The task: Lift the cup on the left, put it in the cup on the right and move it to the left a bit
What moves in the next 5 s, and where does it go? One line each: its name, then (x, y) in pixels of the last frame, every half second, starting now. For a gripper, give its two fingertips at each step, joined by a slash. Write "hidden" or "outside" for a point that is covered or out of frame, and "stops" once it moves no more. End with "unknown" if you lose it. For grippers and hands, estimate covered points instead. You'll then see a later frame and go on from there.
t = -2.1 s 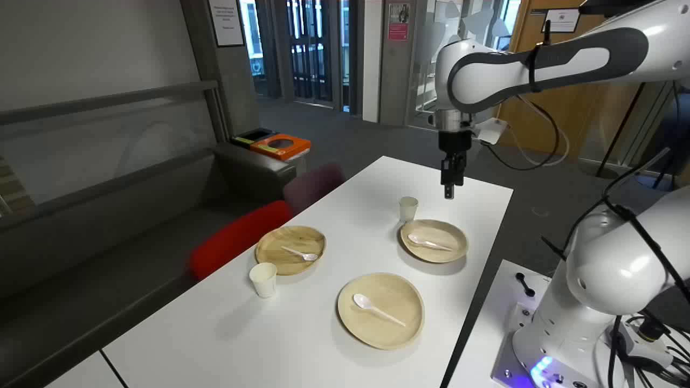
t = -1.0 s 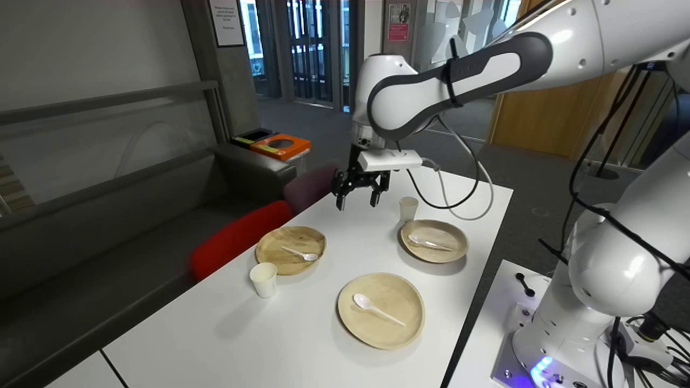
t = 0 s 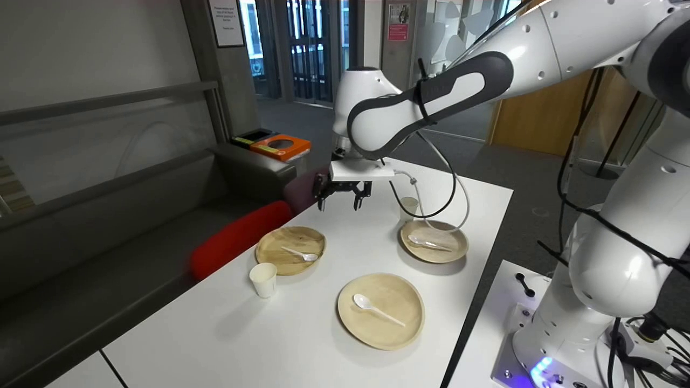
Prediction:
white paper cup: (263, 280) (263, 280) (263, 280) (263, 280) (263, 280) (264, 281) (269, 283) (269, 264) (289, 231) (328, 197) (370, 191)
gripper: (355, 208)/(323, 209) (324, 229)/(292, 229) (305, 243)/(274, 244) (297, 245)/(268, 247) (297, 261)/(268, 265) (296, 271)/(269, 276) (292, 275)/(280, 279) (282, 262)/(280, 262) (294, 214)/(293, 214) (339, 189)/(338, 190) (381, 186)/(380, 186)

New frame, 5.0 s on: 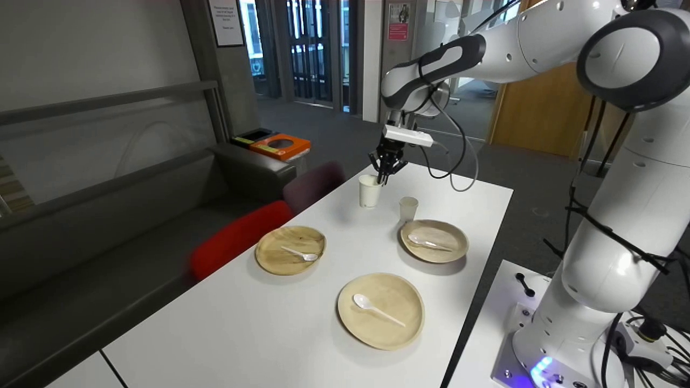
white paper cup: (370, 191) (389, 192) (400, 188) (407, 187) (402, 188) (400, 191) (402, 190) (405, 191) (408, 193) (407, 200) (399, 208)
gripper: (381, 186)/(380, 186) (401, 189)/(400, 189) (411, 185)/(411, 185) (417, 183)/(417, 183) (407, 185)/(406, 185) (405, 189)/(404, 188) (408, 188)/(407, 187) (409, 187)/(409, 187) (413, 190)/(412, 189) (412, 196)/(411, 195) (405, 201)/(404, 201)

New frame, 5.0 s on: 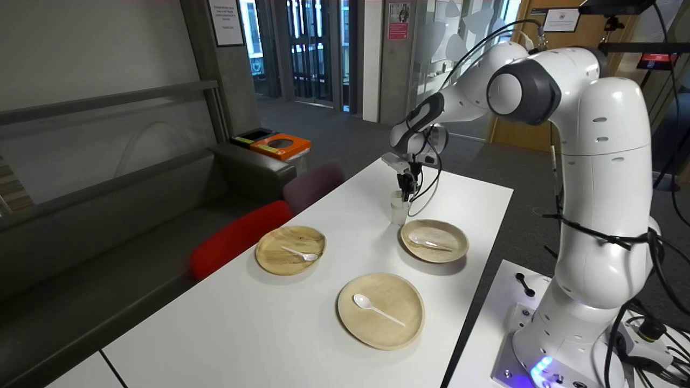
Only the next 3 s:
white paper cup: (399, 208) (385, 209) (381, 209) stops
white paper cup: (399, 213) (385, 212) (381, 212) stops
gripper: (405, 201)/(404, 201) (390, 206)/(389, 206) (385, 212)/(379, 207) (380, 196)/(365, 185) (384, 175)/(360, 167) (390, 170)/(357, 167) (391, 171)/(358, 168)

